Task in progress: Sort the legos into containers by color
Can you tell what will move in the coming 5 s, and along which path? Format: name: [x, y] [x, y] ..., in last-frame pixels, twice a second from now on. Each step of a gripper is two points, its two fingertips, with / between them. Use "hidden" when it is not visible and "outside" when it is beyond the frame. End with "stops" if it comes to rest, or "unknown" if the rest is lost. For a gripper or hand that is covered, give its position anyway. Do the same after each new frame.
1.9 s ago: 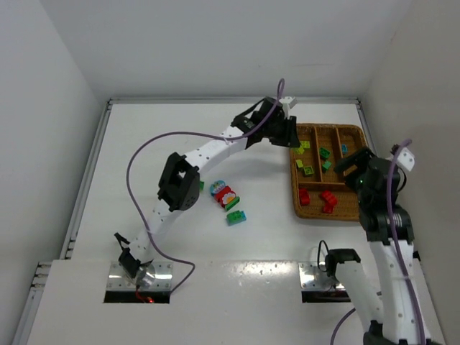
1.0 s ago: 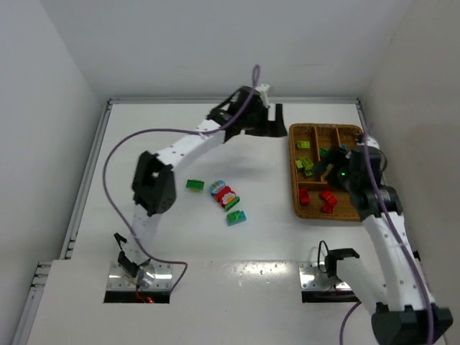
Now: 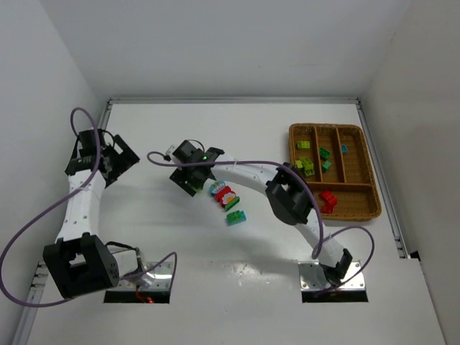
flat green brick: [195, 185] [197, 184] [224, 163] [233, 170] [232, 169] [234, 165] [234, 165] [234, 165] [234, 165] [235, 164] [251, 158]
lime green brick: [195, 188] [197, 187] [221, 166] [228, 172] [227, 171] [229, 168] [231, 168] [231, 167] [230, 167] [231, 165] [219, 161]
blue oval printed brick: [217, 188] [217, 188] [225, 190] stops
red flower-print brick: [226, 197] [226, 197] [232, 201] stops
robot's left gripper: [117, 178]/[137, 161] [120, 178]/[139, 161] [165, 170]/[179, 161] [209, 171]/[216, 174] [223, 172]/[226, 175] [214, 159]/[228, 168] [220, 166]/[235, 179] [223, 167]/[233, 177] [228, 166]/[235, 173] [226, 164]/[232, 170] [217, 159]/[223, 164]
robot's right gripper: [191, 190]/[203, 175] [194, 181]/[198, 176] [229, 156]/[233, 155] [229, 171]/[231, 170] [229, 170]/[230, 168] [230, 165]/[232, 167] [231, 164]/[232, 167] [230, 164]/[232, 167] [229, 165]/[231, 168] [231, 163]/[233, 167] [248, 156]/[250, 160]

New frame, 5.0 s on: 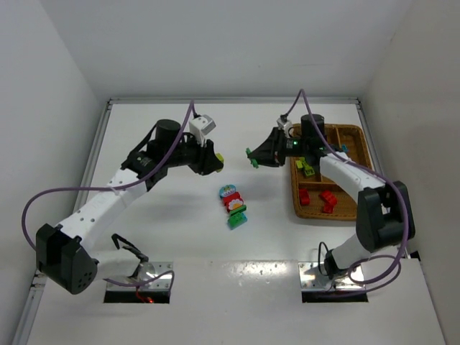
flat green brick: [252, 158] [319, 146] [331, 147] [331, 150] stops
lime green brick: [218, 161] [217, 160] [232, 157] [262, 147] [296, 141] [305, 152] stops
rounded green brick: [236, 219] [236, 219] [236, 219] [236, 219] [236, 219] [236, 219] [236, 219] [236, 219] [236, 219] [254, 226] [257, 227]
long blue brick: [239, 222] [239, 222] [239, 222] [239, 222] [239, 222] [239, 222] [239, 222] [239, 222] [239, 222] [254, 228] [257, 229]
robot's left gripper: [216, 159]/[223, 164] [214, 157]/[221, 161] [229, 155]/[236, 157] [250, 149]/[257, 151] [296, 139]/[303, 140] [302, 143]/[315, 144] [276, 140]/[295, 140] [166, 149]/[190, 141] [163, 162]/[187, 154] stops
robot's right gripper: [249, 156]/[252, 160] [319, 142]/[325, 146] [332, 142]/[338, 146] [326, 142]/[341, 149] [336, 149]/[353, 164] [346, 172]/[363, 189] [321, 169]/[338, 180] [229, 215]/[249, 206] [228, 215]/[248, 210] [249, 222]/[268, 218] [253, 227]/[265, 225]

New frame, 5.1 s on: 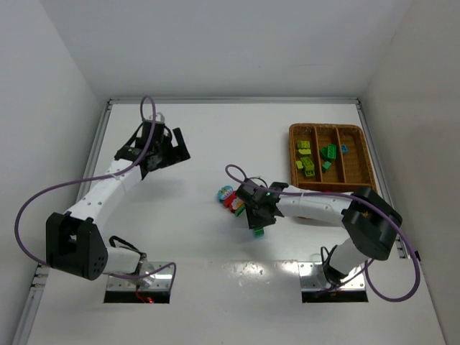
rounded green brick: [258, 227] [257, 226] [257, 191] [254, 188] [252, 189] [253, 190] [277, 168] [323, 165] [330, 164] [337, 160] [338, 160]
long blue brick: [258, 229] [257, 228] [250, 189] [247, 187] [246, 188] [246, 189] [242, 180] [267, 180] [280, 179] [284, 179] [296, 171]
robot's left gripper: [165, 162]/[188, 155] [175, 162]/[197, 156] [218, 173]/[225, 175] [235, 177]/[236, 185] [246, 181]/[245, 188] [247, 184]/[247, 186] [239, 176]/[240, 177] [264, 174]/[268, 175] [277, 174]/[282, 176] [282, 173]/[286, 174] [292, 167]/[297, 167]
robot's right gripper: [253, 226]/[261, 225] [254, 222]/[261, 220] [254, 185]/[259, 186] [253, 185]/[254, 184] [252, 186]/[253, 186] [252, 186]/[253, 186] [275, 164]/[279, 166] [324, 159]/[331, 163] [333, 157]/[339, 161] [345, 156]/[351, 161] [336, 151]/[347, 160]

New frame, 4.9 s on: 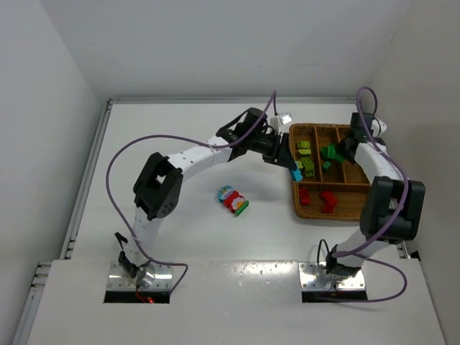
rounded green brick: [340, 157] [327, 176] [326, 176] hidden hidden hidden hidden [326, 176] [326, 176] [326, 176] hidden
long blue brick: [295, 172] [300, 166] [276, 167] [248, 179] [253, 171] [258, 165] [262, 161] hidden [354, 178] stops
robot's left gripper: [292, 167]/[297, 168] [296, 161]/[301, 162] [269, 162]/[275, 161] [245, 175]/[252, 175] [250, 166]/[255, 165] [247, 164]/[252, 164] [222, 157]/[240, 153] [204, 160]/[225, 158] [192, 167]/[214, 164] [163, 175]/[185, 165] [165, 176]/[186, 166]
robot's right gripper: [342, 152]/[348, 157] [336, 145]/[350, 155] [316, 158]/[330, 167] [264, 184]/[282, 183] [251, 176]/[269, 170] [248, 173]/[252, 171] [314, 151]/[319, 153] [356, 157]/[362, 162] [337, 136]/[348, 145] [235, 197]/[253, 191] [225, 209]/[243, 196]

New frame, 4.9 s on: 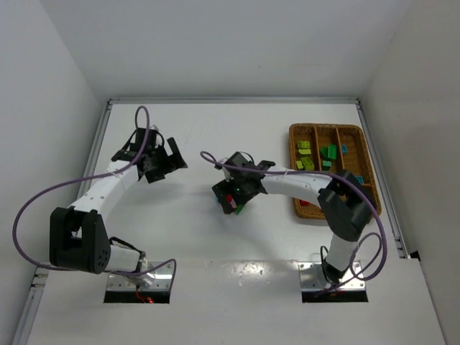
blue oval printed brick: [224, 194] [220, 197] [238, 206] [237, 211] [237, 211] [244, 194] [243, 173] [241, 169] hidden hidden [293, 152]
red flower-print brick: [234, 201] [232, 200] [250, 210] [249, 218] [249, 218] [251, 203] [244, 185] [240, 181] [243, 205] [252, 218] [257, 224]
flat green brick: [241, 207] [242, 203] [259, 214] [257, 222] [257, 222] [258, 211] [245, 195] [240, 191] [234, 205] [243, 213] [249, 217]
robot's left gripper: [165, 176]/[186, 166] [154, 178]/[175, 166] [153, 179]/[174, 167] [156, 181]/[176, 169] [156, 182]/[176, 170] [161, 181]/[180, 170] [211, 192]/[223, 188] [228, 186]/[241, 181] [242, 179]/[247, 177] [233, 179]/[242, 177] [214, 192]/[233, 191]
robot's right gripper: [226, 211]/[244, 198] [215, 197]/[232, 184] [233, 208]/[252, 200] [231, 217]/[249, 202] [232, 220]/[244, 205] [237, 197]/[250, 190] [234, 171]/[249, 173] [230, 167]/[245, 171] [233, 170]/[247, 176] [246, 163]/[259, 170] [284, 147]/[297, 156]

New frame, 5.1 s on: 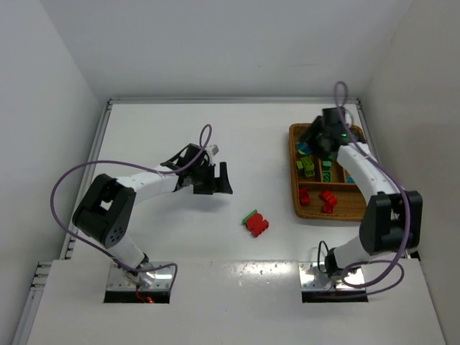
blue oval printed brick: [304, 148] [355, 157] [352, 166] stops
red flower-print brick: [257, 224] [257, 224] [257, 224] [257, 224] [257, 222] [256, 219] [241, 213] [239, 201] stops
flat green brick: [249, 217] [249, 217] [249, 217] [249, 217] hidden hidden [234, 206] [230, 194] hidden hidden hidden
robot's left gripper: [213, 193]/[232, 192] [213, 189]/[232, 189] [209, 188]/[229, 187] [180, 181]/[201, 174] [180, 183]/[201, 177] [181, 184]/[202, 177] [184, 184]/[205, 178] [217, 195]/[228, 190] [224, 188]/[232, 183] [231, 201]/[237, 197] [230, 195]/[233, 193]
robot's right gripper: [300, 142]/[313, 152] [354, 151]/[363, 164] [353, 137]/[362, 150] [249, 212]/[270, 206] [251, 232]/[270, 217] [250, 226]/[263, 214] [235, 216]/[247, 206] [233, 204]/[245, 192] [234, 206]/[245, 194] [233, 206]/[244, 194] [229, 200]/[248, 185]

